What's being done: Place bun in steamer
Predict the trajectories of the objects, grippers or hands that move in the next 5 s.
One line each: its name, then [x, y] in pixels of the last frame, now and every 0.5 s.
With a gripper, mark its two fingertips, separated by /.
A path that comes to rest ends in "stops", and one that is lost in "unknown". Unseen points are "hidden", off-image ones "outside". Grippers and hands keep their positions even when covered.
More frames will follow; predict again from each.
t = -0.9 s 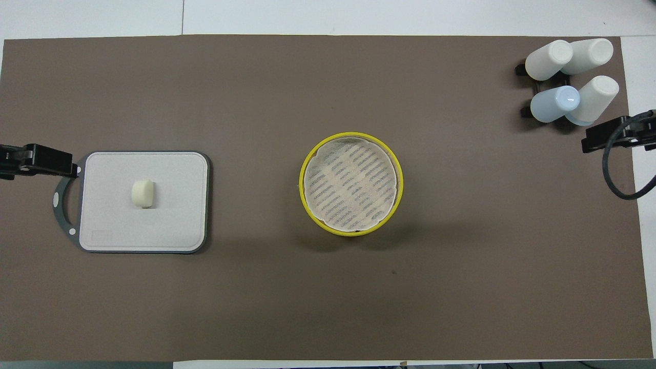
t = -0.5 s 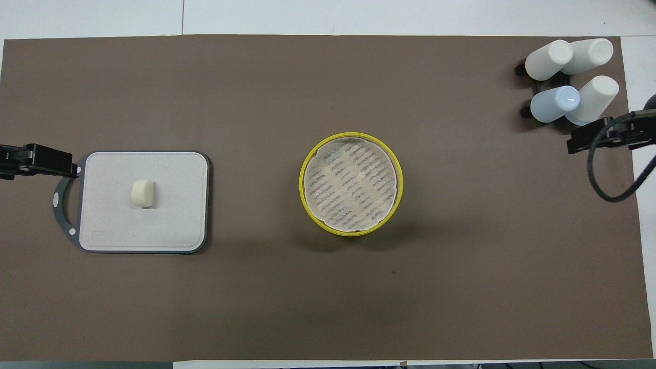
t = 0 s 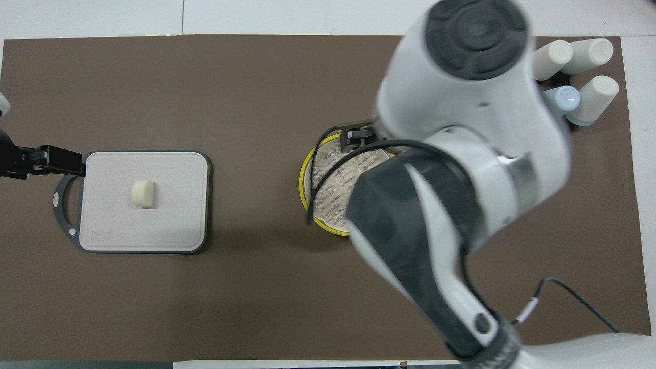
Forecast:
small white bun: [142, 194] [142, 194] [142, 194] [142, 194] [142, 194] [127, 175] [175, 161] hidden hidden hidden [338, 188]
yellow-rimmed woven steamer lid: [351, 183] [351, 183] [351, 183] [351, 183] [351, 183] [352, 183] [409, 147] [496, 117] [491, 122] [491, 124] [451, 120]
left gripper: [86, 171]/[82, 162] [127, 186]/[126, 176] [151, 192]/[151, 184] [158, 193]/[158, 185] [157, 192]/[157, 184] [139, 174]/[141, 161] [186, 158]/[193, 140] [318, 165]/[321, 153] [347, 187]/[349, 176] [349, 192]/[351, 175] [275, 153]/[272, 137]
right gripper: [340, 148]/[342, 132] [279, 183]/[278, 170] [295, 195]/[290, 185] [307, 200]/[299, 193] [313, 202]/[305, 199] [314, 202]/[306, 199] [366, 162]/[361, 159] [458, 131]/[453, 128] [456, 141]/[451, 138] [456, 144]/[451, 141] [413, 145]/[408, 141]

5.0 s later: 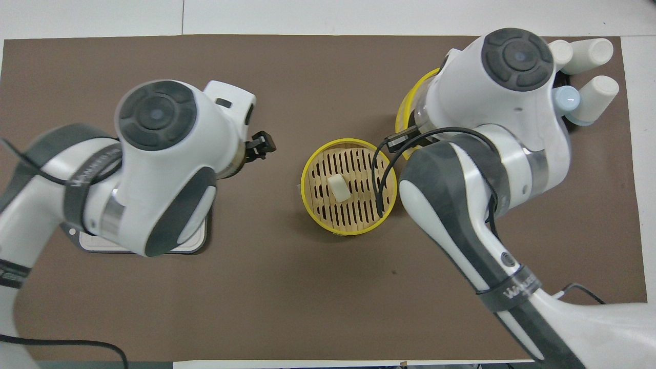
yellow-rimmed woven steamer lid: [450, 120] [370, 172] [363, 178] [355, 181] stops
left gripper: [274, 152]/[271, 136] [133, 158]/[132, 141] [111, 172]/[109, 154] [97, 188]/[95, 170] [94, 180]/[91, 162] [91, 175]/[87, 157] stops
right gripper: [412, 145]/[407, 141] [330, 196]/[324, 193] [323, 200]/[317, 197] [315, 202]/[309, 199] [315, 201]/[309, 198] [313, 202]/[307, 199] [312, 204]/[305, 201] [310, 207]/[302, 201] [302, 200]/[295, 190] [353, 178]/[351, 163] [471, 172]/[470, 155]

